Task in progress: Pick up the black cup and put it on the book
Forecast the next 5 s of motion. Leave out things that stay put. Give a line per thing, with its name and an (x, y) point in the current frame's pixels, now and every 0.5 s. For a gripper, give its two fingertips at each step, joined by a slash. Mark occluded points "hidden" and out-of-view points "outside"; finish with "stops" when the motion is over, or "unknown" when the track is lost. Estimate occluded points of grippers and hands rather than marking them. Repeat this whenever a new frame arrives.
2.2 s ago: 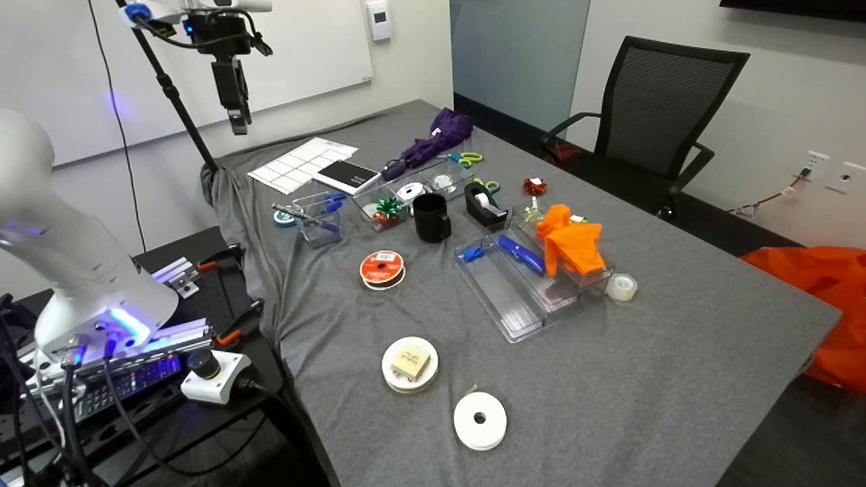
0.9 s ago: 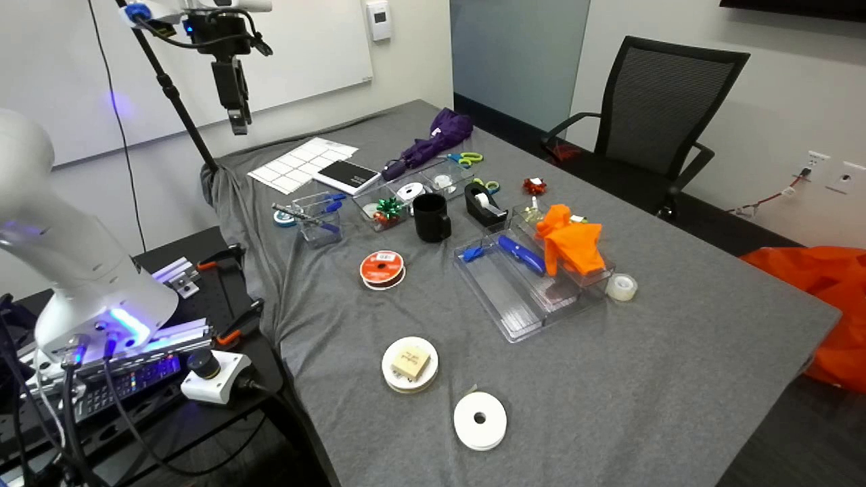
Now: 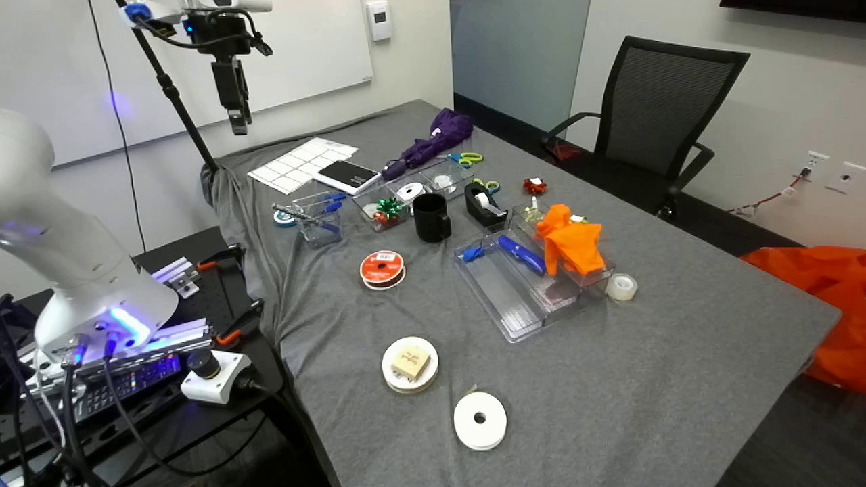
gripper: (244, 131)/(247, 123) (252, 127)/(264, 114) (280, 109)/(301, 92) (319, 90)/(343, 71) (348, 76)/(377, 57) (361, 71)/(391, 52) (361, 70)/(392, 52) (378, 97)/(412, 81) (396, 149)/(432, 136) (415, 173)/(449, 158) (417, 175)/(450, 161)

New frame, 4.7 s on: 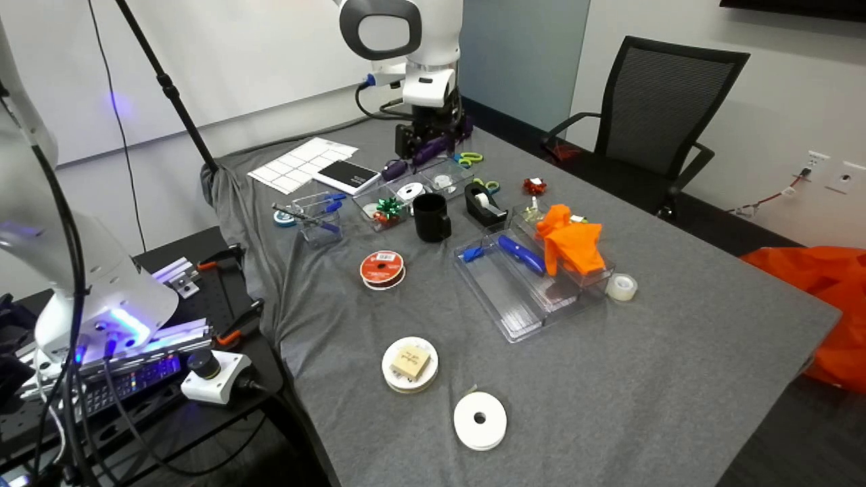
black cup: (432, 218) (432, 218) (432, 218) (432, 218) (432, 218) (432, 218) (432, 218) (432, 217) (426, 200) (418, 176) (410, 153)
gripper: (416, 172)/(449, 157) (422, 186)/(454, 171) (436, 220)/(464, 204) (442, 235)/(465, 215) (434, 235)/(455, 215) (436, 237)/(457, 217) (442, 244)/(457, 232) (446, 245)/(451, 242) (448, 240)/(453, 236) (443, 199)/(448, 194) (428, 178)/(433, 174)

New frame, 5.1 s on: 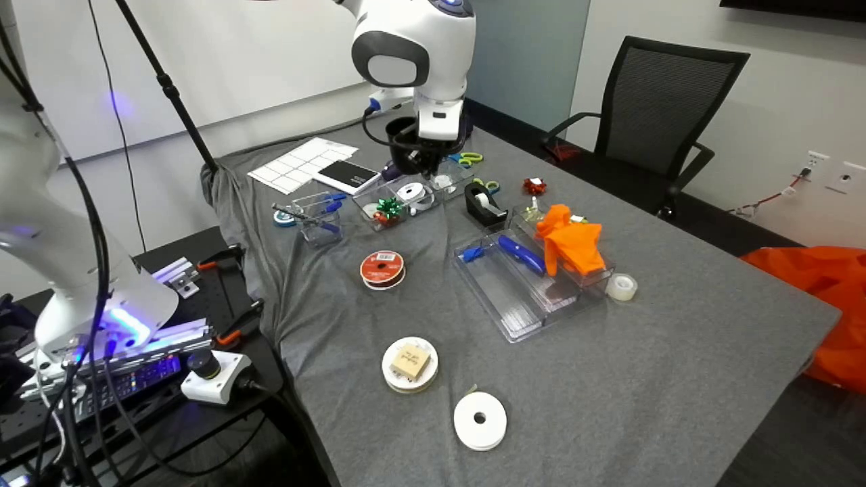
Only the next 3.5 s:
black cup: (407, 146) (387, 148) (367, 150) (348, 152) stops
gripper: (427, 179)/(433, 175) (408, 186)/(413, 182) (376, 175)/(380, 172) (367, 173)/(370, 170) (361, 167)/(365, 165) (365, 174)/(369, 171) (367, 176)/(370, 174) (366, 174)/(376, 167)

